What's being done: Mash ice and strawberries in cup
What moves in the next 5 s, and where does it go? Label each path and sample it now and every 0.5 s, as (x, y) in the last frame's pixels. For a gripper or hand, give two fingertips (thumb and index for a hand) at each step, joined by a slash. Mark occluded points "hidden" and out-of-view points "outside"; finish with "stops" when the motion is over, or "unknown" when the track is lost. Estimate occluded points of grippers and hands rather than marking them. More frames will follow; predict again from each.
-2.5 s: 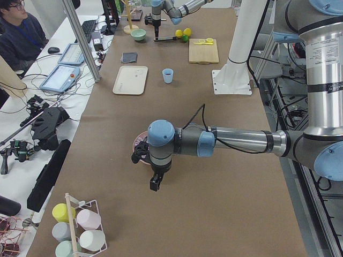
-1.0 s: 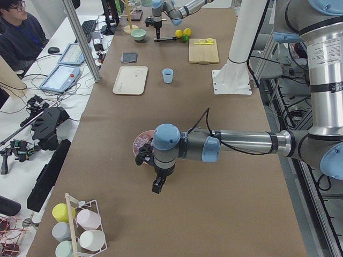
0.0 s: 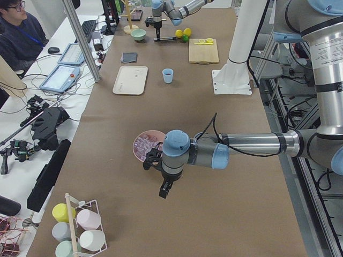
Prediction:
steel muddler with black tip: (166, 39) (162, 36) (159, 33) (157, 32) (156, 32) (156, 31) (158, 39) (160, 48) (163, 57) (163, 61) (164, 63)
robot's right gripper: (160, 42)/(159, 40) (155, 41)/(155, 39) (152, 36)/(152, 34) (151, 32)/(150, 30) (151, 31)/(150, 29) (150, 33)/(148, 31) (153, 41)/(151, 40) (158, 47)/(155, 46) (160, 54)/(157, 53) (161, 58)/(158, 57) (163, 63)/(160, 62)

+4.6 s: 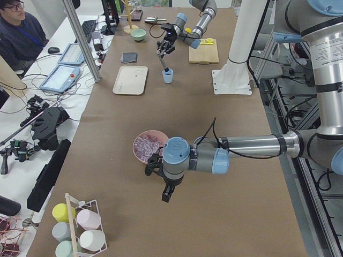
steel muddler with black tip: (163, 63) (164, 64) (166, 62) (166, 60) (165, 65) (164, 65) (163, 61) (168, 57) (172, 52) (171, 48) (170, 44)
robot's right gripper: (161, 59)/(158, 58) (163, 63)/(160, 62) (163, 56)/(160, 55) (164, 58)/(160, 57) (163, 63)/(160, 62) (163, 63)/(160, 62) (159, 57)/(156, 56) (160, 47)/(157, 46) (164, 52)/(164, 51) (165, 50)/(165, 48) (163, 47)/(163, 45)

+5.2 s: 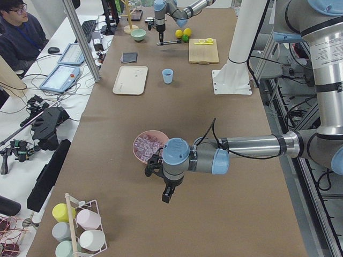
robot's left gripper: (168, 199)/(176, 180) (167, 198)/(175, 180) (167, 198)/(175, 180) (167, 198)/(175, 180) (167, 198)/(175, 180) (166, 197)/(174, 179) (165, 194)/(170, 175) stops
robot's right gripper: (163, 46)/(163, 44) (163, 45)/(163, 44) (163, 46)/(163, 45) (162, 47)/(162, 45) (159, 46)/(160, 41) (156, 39)/(156, 33) (155, 24)/(155, 19) (165, 12)/(166, 7) (172, 8)/(173, 3) stops

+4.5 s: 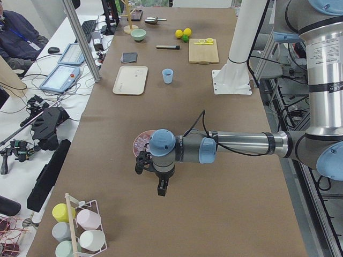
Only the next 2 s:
human hand on the right: outside (45, 42)/(49, 41) (42, 41)/(45, 40) (36, 39)/(40, 39) (32, 37)/(35, 37)

